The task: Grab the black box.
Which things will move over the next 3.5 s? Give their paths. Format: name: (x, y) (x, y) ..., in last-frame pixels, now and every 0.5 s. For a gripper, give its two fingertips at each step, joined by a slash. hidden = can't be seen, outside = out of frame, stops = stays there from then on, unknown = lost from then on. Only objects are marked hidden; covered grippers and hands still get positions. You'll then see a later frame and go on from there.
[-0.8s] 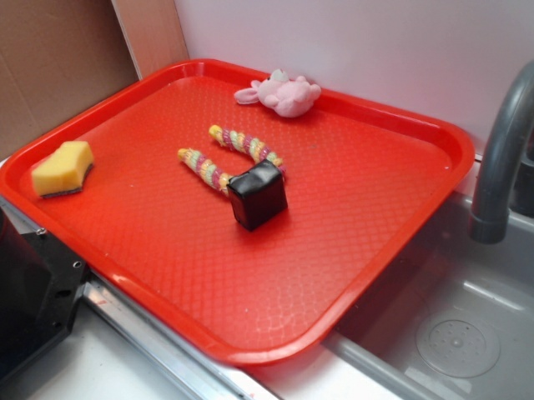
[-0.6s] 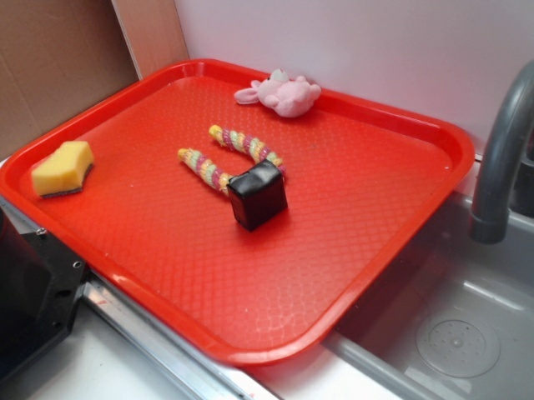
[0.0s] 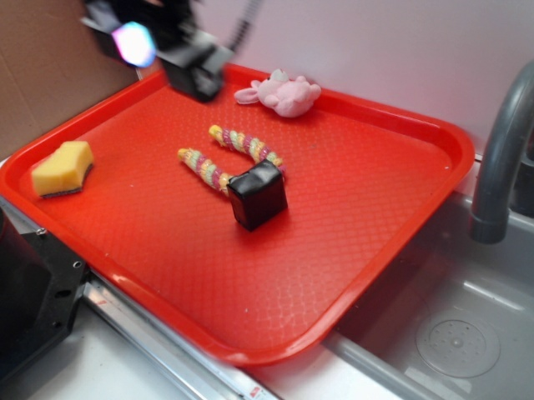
black box: (258, 196) (258, 196) (258, 196) (260, 193) (261, 191) (260, 190) (257, 182) (250, 159)
multicolored twisted rope: (234, 161) (234, 161) (234, 161) (234, 163) (229, 167) (224, 170) stops
robot's right gripper: (148, 72)/(201, 97) (217, 124)/(276, 152) (227, 142)/(285, 172) (264, 182)/(318, 216) (248, 196)/(297, 228) (238, 171)/(289, 204) (250, 182)/(299, 215) (252, 182)/(286, 203)

